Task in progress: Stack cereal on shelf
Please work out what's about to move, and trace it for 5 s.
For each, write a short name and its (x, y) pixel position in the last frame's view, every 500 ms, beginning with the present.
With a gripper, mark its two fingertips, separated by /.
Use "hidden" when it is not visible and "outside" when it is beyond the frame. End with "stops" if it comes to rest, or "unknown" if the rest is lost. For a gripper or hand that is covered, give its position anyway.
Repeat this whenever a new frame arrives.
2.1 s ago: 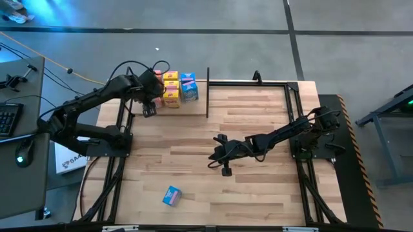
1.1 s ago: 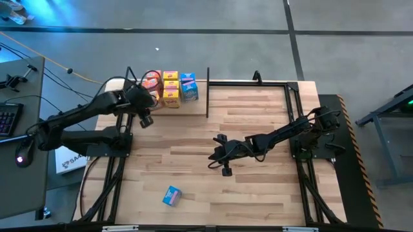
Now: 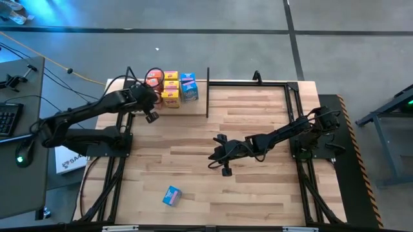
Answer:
robot's left gripper: (152, 103)/(153, 104) (150, 99)/(151, 100) (159, 116)/(159, 117) (170, 142)/(170, 143) (167, 161)/(169, 165) (164, 182)/(172, 191) (164, 188)/(175, 196) (164, 190)/(176, 198) (165, 190)/(176, 199) (165, 185)/(171, 193) (182, 144)/(184, 152)
robot's right gripper: (208, 159)/(208, 159) (208, 159)/(208, 159) (208, 160)/(207, 159) (209, 171)/(209, 168) (220, 172)/(220, 171) (222, 173)/(222, 173) (222, 176)/(222, 176) (222, 176)/(222, 176) (222, 176)/(222, 176) (222, 176)/(222, 176) (219, 173)/(219, 173)

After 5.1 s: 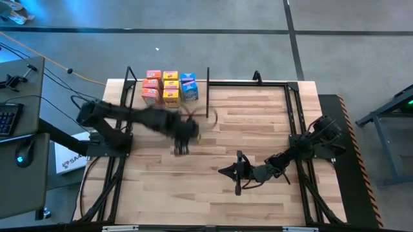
robot's left gripper: (184, 133)/(186, 141) (188, 97)/(189, 104) (190, 95)/(190, 102) (190, 95)/(191, 102) (189, 93)/(190, 103) (189, 90)/(190, 99) (191, 105)/(191, 106) (189, 101)/(189, 101) (192, 113)/(192, 113) (183, 126)/(183, 126) (174, 129)/(174, 129)
robot's right gripper: (219, 172)/(219, 172) (217, 167)/(217, 167) (217, 167)/(217, 167) (217, 168)/(217, 168) (217, 168)/(217, 168) (217, 168)/(217, 168) (217, 168)/(217, 168) (217, 167)/(217, 167) (217, 164)/(217, 164) (219, 144)/(219, 144) (223, 135)/(223, 135)

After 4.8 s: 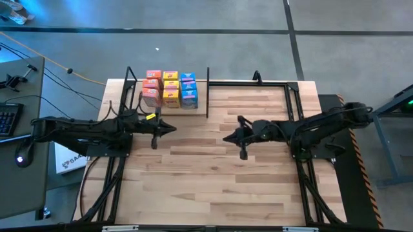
robot's left gripper: (177, 129)/(177, 129) (171, 128)/(171, 128) (168, 125)/(168, 125) (164, 119)/(164, 119) (161, 112)/(161, 113) stops
robot's right gripper: (223, 139)/(223, 139) (227, 131)/(227, 131) (248, 126)/(248, 126) (254, 123)/(254, 123) (258, 120)/(258, 120) stops

